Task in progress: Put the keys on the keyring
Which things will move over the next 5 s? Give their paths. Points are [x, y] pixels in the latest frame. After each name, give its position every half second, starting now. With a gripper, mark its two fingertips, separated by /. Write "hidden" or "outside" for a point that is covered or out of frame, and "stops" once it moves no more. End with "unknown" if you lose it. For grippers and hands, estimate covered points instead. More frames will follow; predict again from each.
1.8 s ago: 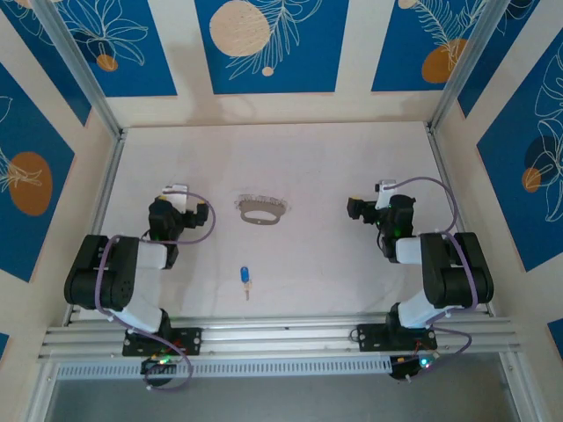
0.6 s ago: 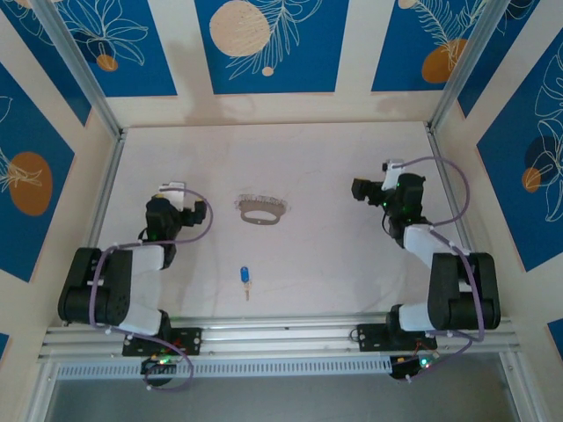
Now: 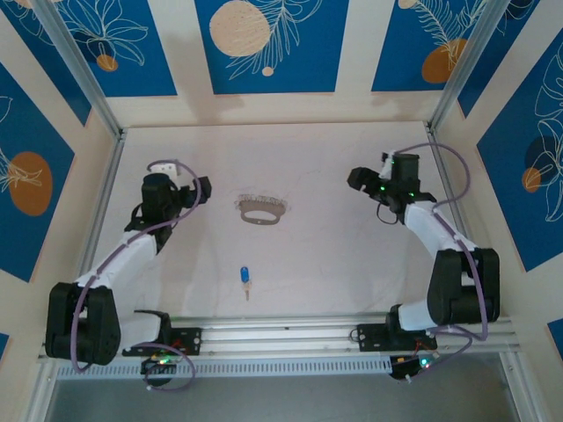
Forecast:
robot's left gripper: [175, 185]/[204, 180] [223, 204]/[250, 204] [226, 200]/[254, 200] [231, 197]/[258, 197] [232, 195]/[258, 195] [233, 193]/[260, 192] [234, 193]/[260, 193] [234, 193]/[260, 193] [234, 194]/[260, 193] [234, 196]/[260, 195] [236, 199]/[262, 199]
robot's right gripper: [352, 176]/[372, 185] [307, 198]/[317, 199] [290, 201]/[299, 201] [285, 200]/[294, 201] [282, 209]/[287, 209] [284, 212]/[288, 212] [287, 211]/[290, 211] [286, 211]/[290, 212] stops

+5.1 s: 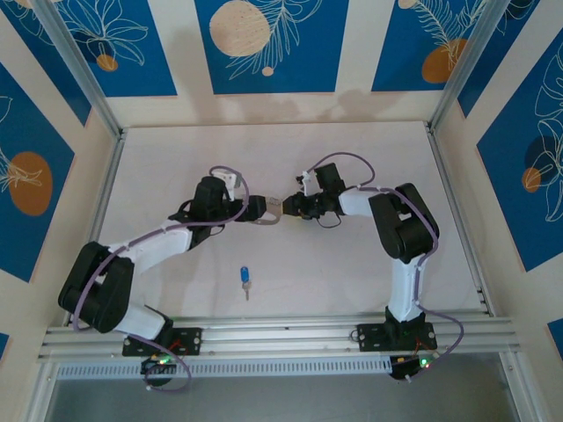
metal key holder plate with rings: [262, 209] [262, 209] [262, 209] [262, 209] [262, 209] [262, 209] [263, 202] [270, 200] [279, 200] [285, 192] [287, 202]
robot's left gripper: [238, 201]/[264, 202] [256, 206]/[279, 212] [287, 206]/[303, 218] [285, 208]/[298, 218] [285, 208]/[295, 217] [283, 208]/[291, 214] [285, 210]/[285, 210] [282, 199]/[282, 199] [274, 181]/[274, 181] [282, 179]/[283, 179] [284, 176]/[284, 177]
robot's right gripper: [281, 210]/[287, 212] [300, 203]/[311, 208] [327, 213]/[338, 221] [330, 214]/[342, 222] [330, 214]/[342, 222] [329, 214]/[341, 222] [329, 214]/[340, 222] [324, 211]/[335, 218] [317, 190]/[323, 193] [302, 174]/[306, 173] [300, 180]/[302, 177]

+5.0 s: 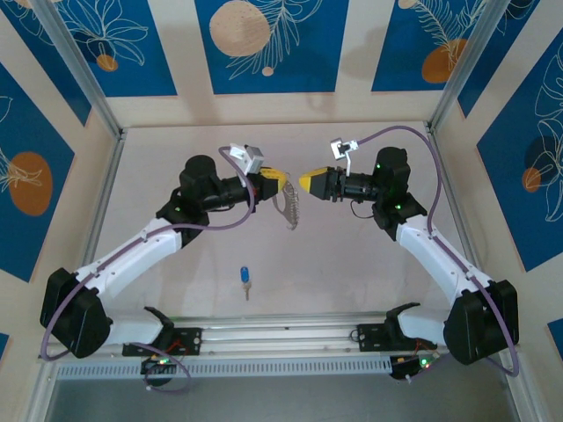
metal key holder plate with rings: [287, 202] [287, 206] [290, 202] [293, 198] [296, 191] [296, 190] [295, 198] [292, 195] [290, 195] [295, 195] [297, 194]
robot's left gripper: [284, 176]/[284, 177] [287, 177]/[287, 177] [288, 176]/[288, 176] [286, 174]/[286, 176] [273, 163]/[279, 178] [269, 155]/[276, 168] [272, 153]/[278, 166] [279, 155]/[284, 168] [280, 154]/[284, 168] [281, 155]/[285, 171] [291, 159]/[294, 171]
robot's right gripper: [300, 180]/[302, 177] [295, 178]/[296, 173] [291, 179]/[291, 176] [291, 175]/[291, 174] [299, 168]/[299, 167] [304, 168]/[304, 168] [298, 174]/[298, 174] [296, 175]/[296, 175] [296, 173]/[296, 173] [299, 170]/[299, 170] [299, 170]/[299, 170]

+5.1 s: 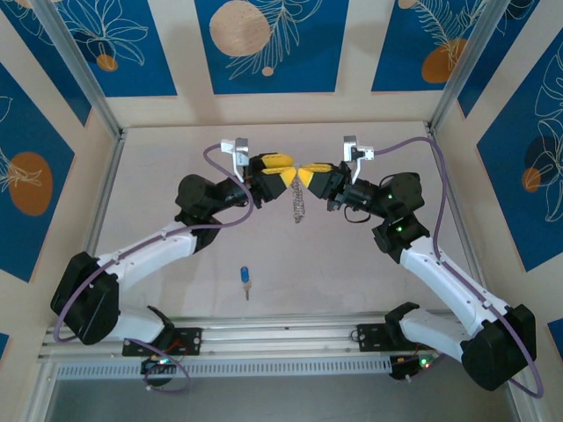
metal key holder plate with rings: [297, 193] [296, 189] [299, 203] [302, 206] [303, 203] [299, 202] [297, 197] [296, 192] [296, 189] [296, 189] [299, 193]
robot's left gripper: [293, 160]/[295, 169] [297, 167]/[297, 167] [300, 175]/[300, 175] [303, 181]/[303, 181] [304, 180]/[304, 180] [303, 179]/[303, 179] [294, 158]/[299, 175] [281, 147]/[288, 165] [289, 149]/[293, 165] [292, 151]/[294, 167] [294, 154]/[295, 163]
robot's right gripper: [299, 170]/[299, 170] [304, 170]/[307, 164] [324, 167]/[326, 157] [310, 185]/[309, 176] [309, 182]/[308, 181] [305, 180]/[305, 179] [303, 175]/[303, 174] [312, 159]/[312, 159] [307, 163]/[307, 162] [304, 163]/[303, 163] [301, 164]/[301, 164]

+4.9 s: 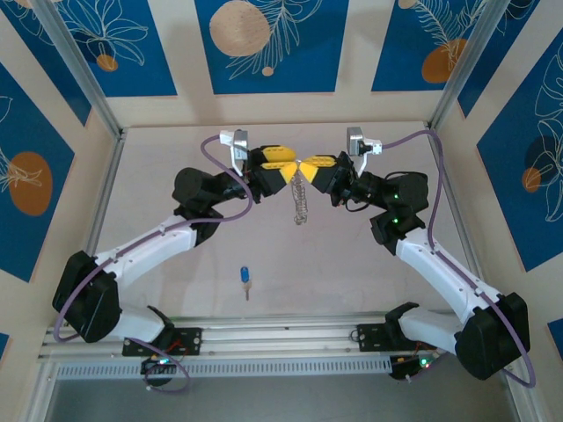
robot's left gripper: [294, 153]/[295, 164] [295, 155]/[295, 164] [296, 162]/[296, 162] [290, 170]/[290, 170] [294, 174]/[294, 174] [297, 177]/[297, 177] [297, 175]/[297, 176] [278, 157]/[285, 180] [286, 151]/[290, 166] [290, 148]/[292, 161] [291, 147]/[292, 159]
robot's right gripper: [301, 164]/[301, 164] [301, 164]/[301, 164] [301, 162]/[301, 162] [326, 167]/[327, 158] [305, 182]/[304, 173] [301, 180]/[301, 173] [299, 176]/[299, 175] [309, 172]/[309, 172] [314, 161]/[314, 161] [308, 158]/[308, 157] [303, 159]/[303, 159]

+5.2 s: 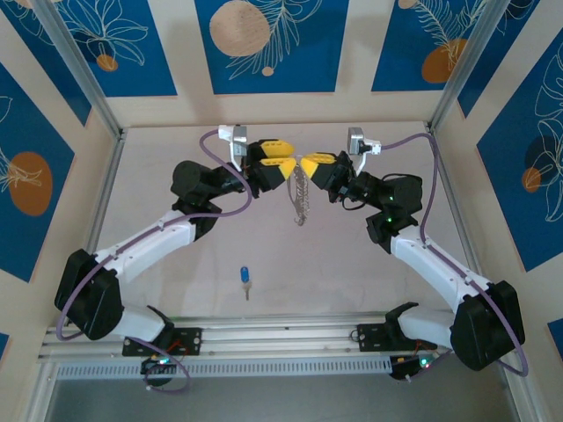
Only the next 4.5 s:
metal key holder plate with rings: [299, 192] [296, 182] [298, 189] [297, 191] [294, 187] [285, 188] [276, 190] [277, 190] [282, 190] [289, 200]
robot's left gripper: [292, 148]/[293, 159] [294, 152]/[295, 159] [296, 156]/[296, 156] [297, 157]/[297, 158] [297, 162]/[297, 162] [276, 162]/[276, 163] [271, 164]/[271, 164] [275, 167]/[275, 167] [282, 163]/[282, 163] [292, 183]/[292, 183]
robot's right gripper: [302, 160]/[302, 159] [302, 160]/[302, 159] [302, 159]/[302, 159] [302, 159]/[302, 159] [307, 162]/[308, 152] [334, 173]/[342, 169] [320, 184]/[328, 184] [317, 185]/[326, 184] [317, 165]/[322, 158] [310, 181]/[309, 167]

